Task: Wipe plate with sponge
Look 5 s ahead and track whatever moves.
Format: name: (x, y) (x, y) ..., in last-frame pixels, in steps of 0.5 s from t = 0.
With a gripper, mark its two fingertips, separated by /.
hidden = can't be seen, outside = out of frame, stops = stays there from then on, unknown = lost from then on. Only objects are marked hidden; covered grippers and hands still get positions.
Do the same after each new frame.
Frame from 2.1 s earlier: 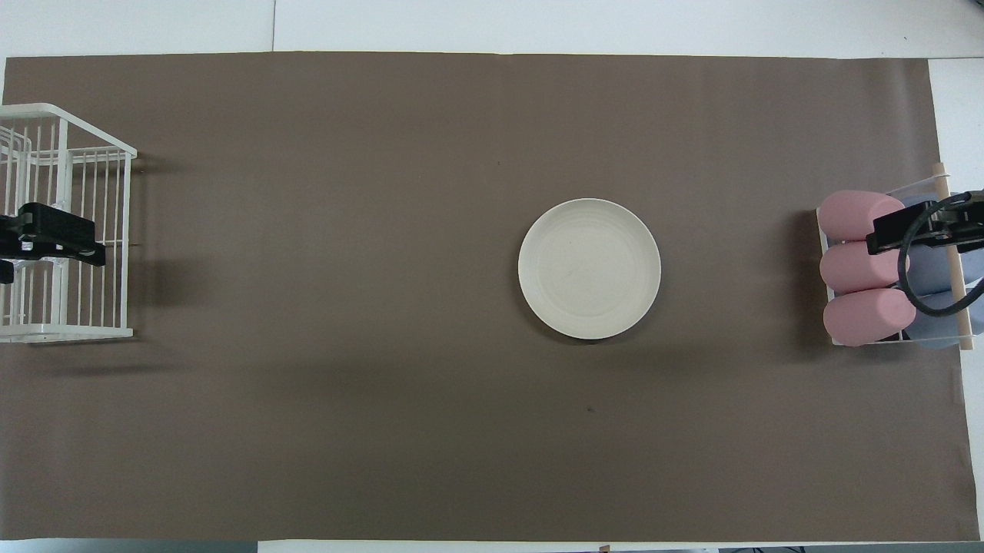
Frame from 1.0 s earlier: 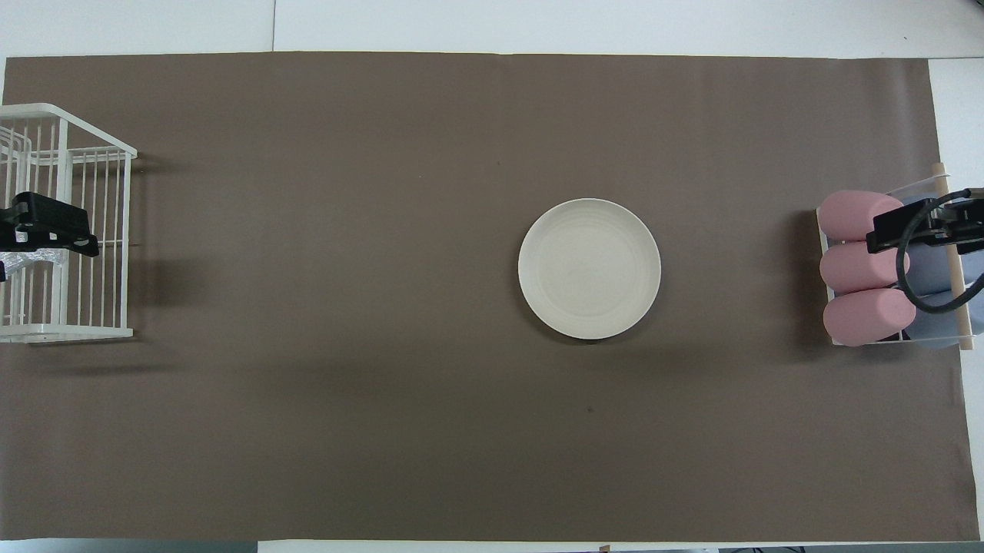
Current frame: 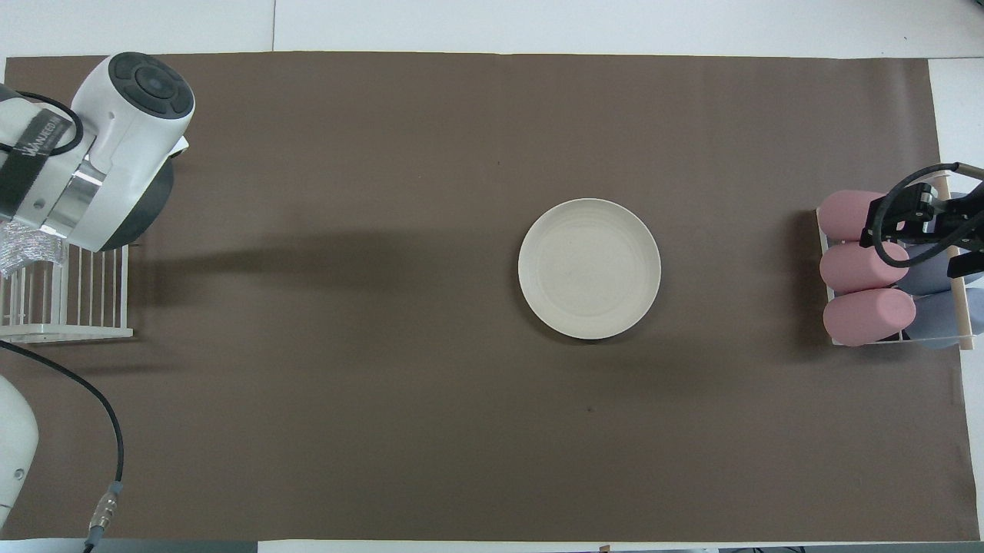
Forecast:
silver mesh sponge: (26, 243) (26, 243) (26, 243) (27, 242) (66, 244) (153, 252) (199, 257) (277, 304) (373, 344) (411, 362) (444, 379)
robot's left gripper: (100, 215)/(17, 199) (90, 206)/(11, 180) (72, 220)/(12, 200) (42, 218)/(36, 216) (63, 221)/(57, 220) (141, 221)/(136, 223) (177, 229)/(175, 232) (254, 278)/(254, 281) (353, 320)/(353, 321) (399, 358)/(400, 358) (415, 356)/(416, 356)
robot's right gripper: (953, 266)/(869, 239) (944, 281)/(865, 240) (929, 289)/(854, 239) (892, 294)/(829, 234) (882, 295)/(819, 234) (868, 297)/(809, 232) (808, 306)/(758, 232) (715, 338)/(671, 258) (610, 394)/(566, 311) (615, 392)/(574, 311) (540, 428)/(512, 340)

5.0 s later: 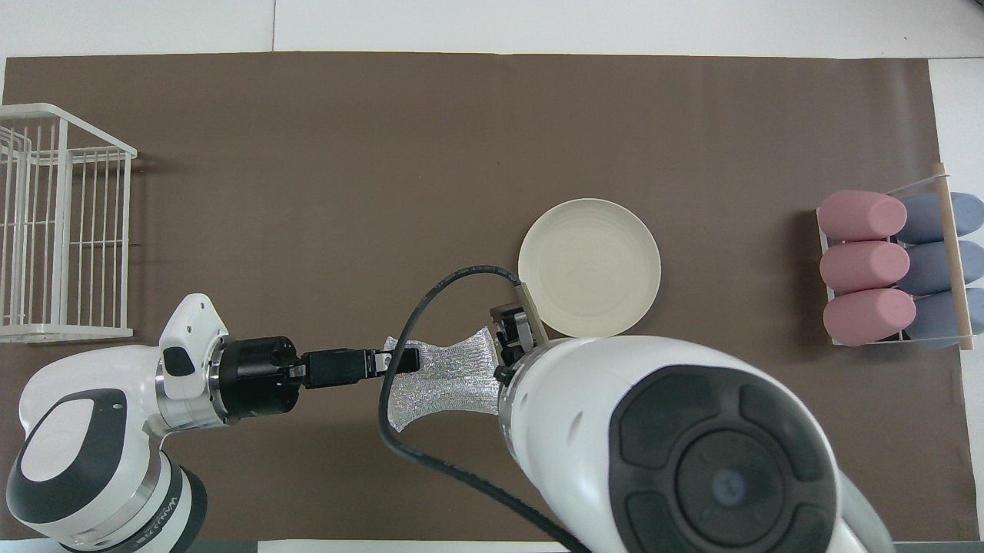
silver mesh sponge: (446, 379) (444, 379) (443, 379) (443, 379) (441, 378) (440, 374) (451, 372) (493, 330) (546, 298) (576, 293) (581, 288)
robot's left gripper: (416, 356)/(416, 356) (416, 356)/(417, 356) (416, 357)/(417, 357) (416, 357)/(417, 357) (416, 357)/(417, 357) (418, 359)/(418, 359) (419, 362)/(423, 362) (399, 362)/(414, 364) (418, 369)/(420, 370) (407, 372)/(394, 376) (368, 364)/(342, 373)
robot's right gripper: (536, 432)/(508, 343) (483, 470)/(461, 381) (478, 425)/(458, 339) (478, 403)/(457, 320) (462, 412)/(441, 335) (449, 382)/(444, 362) (461, 378)/(457, 368) (506, 319)/(503, 311) (555, 287)/(552, 280) (575, 288)/(571, 283) (626, 265)/(622, 260)

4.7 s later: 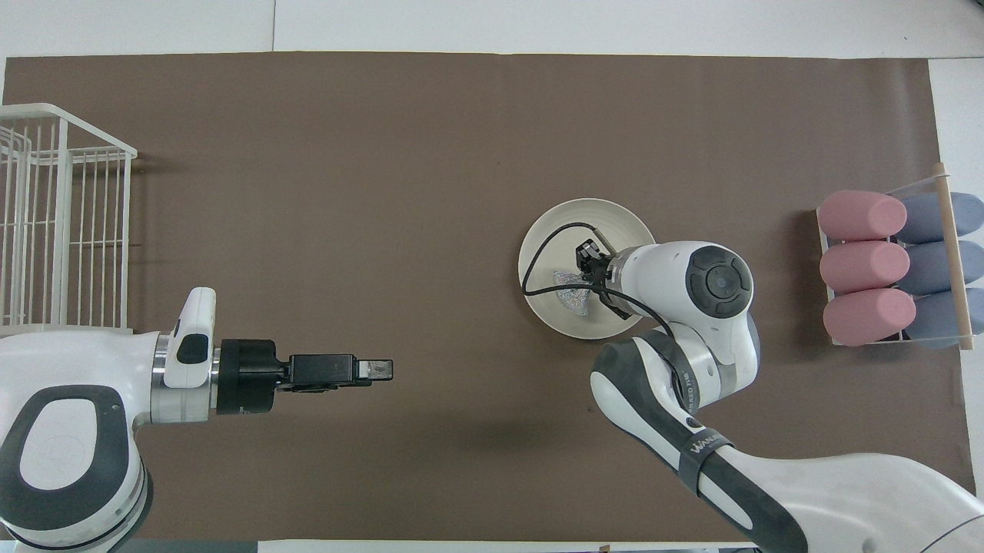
silver mesh sponge: (580, 290) (581, 287) (577, 286) (578, 283) (595, 275) (558, 289) (567, 289) (582, 296) (566, 351) (531, 395) (517, 399)
robot's left gripper: (392, 369)/(373, 375) (353, 363)/(323, 372) (301, 361)/(259, 365) (278, 362)/(227, 363) (277, 359)/(226, 361) (265, 352)/(215, 358) (267, 352)/(217, 358) (281, 342)/(242, 357) (307, 324)/(297, 350) (369, 350)/(366, 370) (436, 362)/(429, 381)
robot's right gripper: (587, 282)/(583, 276) (626, 266)/(622, 261) (568, 282)/(564, 276) (600, 264)/(596, 259) (608, 261)/(604, 256) (569, 278)/(565, 273) (573, 279)/(569, 274) (600, 278)/(596, 271) (596, 353)/(591, 343) (538, 397)/(534, 386) (534, 396)/(531, 384)

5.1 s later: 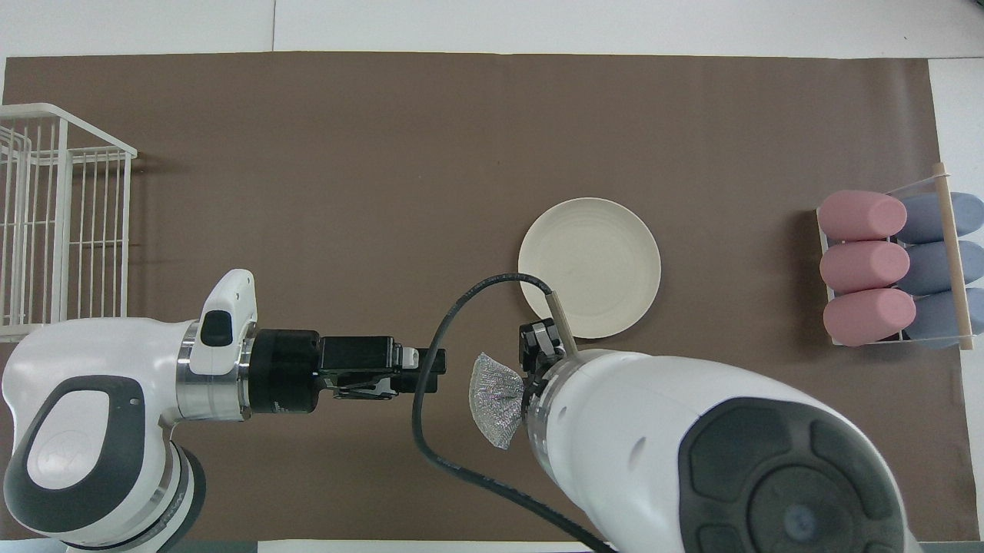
silver mesh sponge: (517, 399) (517, 399) (517, 399) (518, 401) (520, 402) (517, 399) (455, 386) (385, 391) (304, 387) (208, 373) (114, 339)
robot's left gripper: (442, 360)/(435, 380) (481, 359)/(470, 382) (495, 360)/(490, 375) (494, 367)/(494, 369) (494, 367)/(494, 370) (483, 367)/(482, 369) (418, 354)/(417, 356) (367, 366)/(365, 368) (297, 357)/(294, 359) (212, 350)/(209, 351) (117, 306)/(113, 307)
robot's right gripper: (534, 395)/(531, 384) (534, 395)/(531, 384) (534, 395)/(531, 384) (534, 394)/(531, 383) (548, 420)/(527, 353) (662, 345)/(594, 289) (760, 290)/(681, 265) (825, 260)/(746, 259) (870, 211)/(791, 224) (902, 230)/(823, 238) (922, 251)/(841, 251)

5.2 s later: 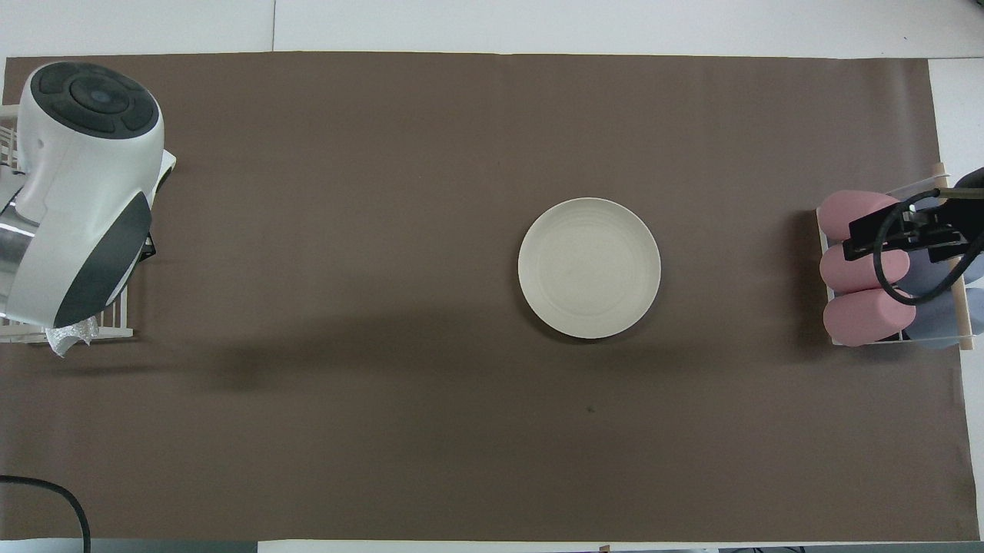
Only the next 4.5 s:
silver mesh sponge: (72, 321) (45, 262) (40, 223) (34, 213) stops
robot's left gripper: (81, 283)/(76, 283) (55, 227)/(51, 227) (55, 191)/(51, 191) (49, 182)/(45, 182) (56, 184)/(40, 185) (84, 178)/(3, 182) (108, 181)/(28, 192) (115, 179)/(37, 207) (121, 256)/(41, 278) (122, 258)/(42, 281)
robot's right gripper: (934, 253)/(852, 251) (955, 246)/(874, 243) (948, 238)/(866, 237) (941, 237)/(859, 238) (942, 237)/(860, 238) (951, 242)/(868, 242) stops

